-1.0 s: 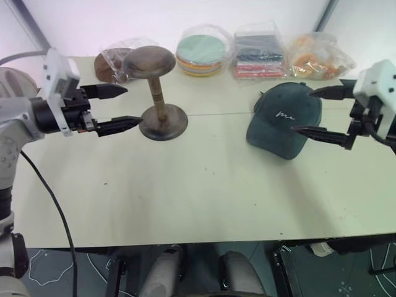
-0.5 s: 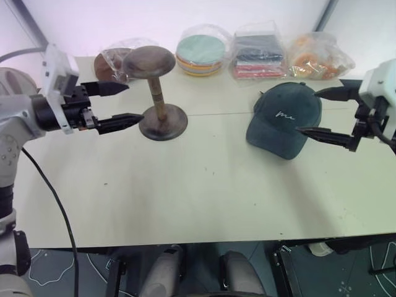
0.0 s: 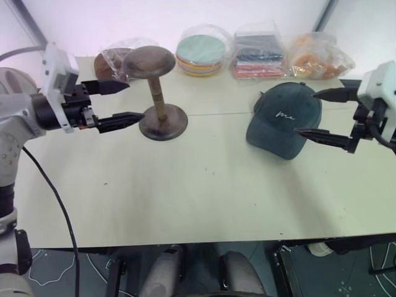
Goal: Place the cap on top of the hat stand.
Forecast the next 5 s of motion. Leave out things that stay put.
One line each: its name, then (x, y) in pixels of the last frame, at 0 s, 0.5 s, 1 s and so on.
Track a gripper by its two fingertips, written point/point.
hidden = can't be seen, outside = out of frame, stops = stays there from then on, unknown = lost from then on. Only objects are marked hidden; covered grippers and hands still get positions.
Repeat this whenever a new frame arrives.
dark green baseball cap: (285, 121) (285, 121) (285, 121) (285, 121) (285, 121) (283, 123) (285, 123) (284, 118) (282, 71) (225, 27) (180, 27)
left gripper: (131, 85)/(145, 115) (132, 85)/(147, 114) (139, 92)/(153, 122) (142, 98)/(156, 127) (138, 100)/(152, 129) (134, 100)/(150, 129) (132, 99)/(149, 129) (132, 99)/(149, 129) (130, 100)/(148, 126) (106, 108)/(130, 123) (83, 105)/(111, 117)
right gripper: (311, 95)/(294, 130) (300, 107)/(284, 142) (290, 129)/(269, 155) (285, 139)/(265, 160) (291, 141)/(271, 161) (296, 138)/(278, 156) (293, 144)/(285, 152) (294, 142)/(291, 145) (299, 101)/(296, 106) (251, 61)/(248, 66) (205, 62)/(203, 67)

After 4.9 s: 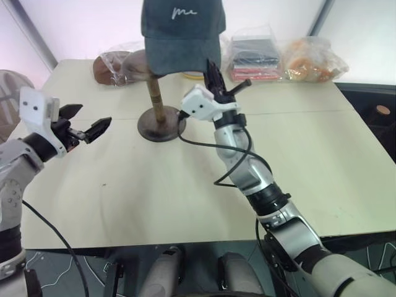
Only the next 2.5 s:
dark green baseball cap: (183, 24) (166, 42) (153, 60) (147, 78) (151, 88) (152, 92)
right gripper: (208, 58)/(205, 64) (194, 75)/(192, 80) (183, 90)/(181, 95) (177, 102)/(175, 108) (188, 124)/(184, 143) (199, 133)/(194, 158)

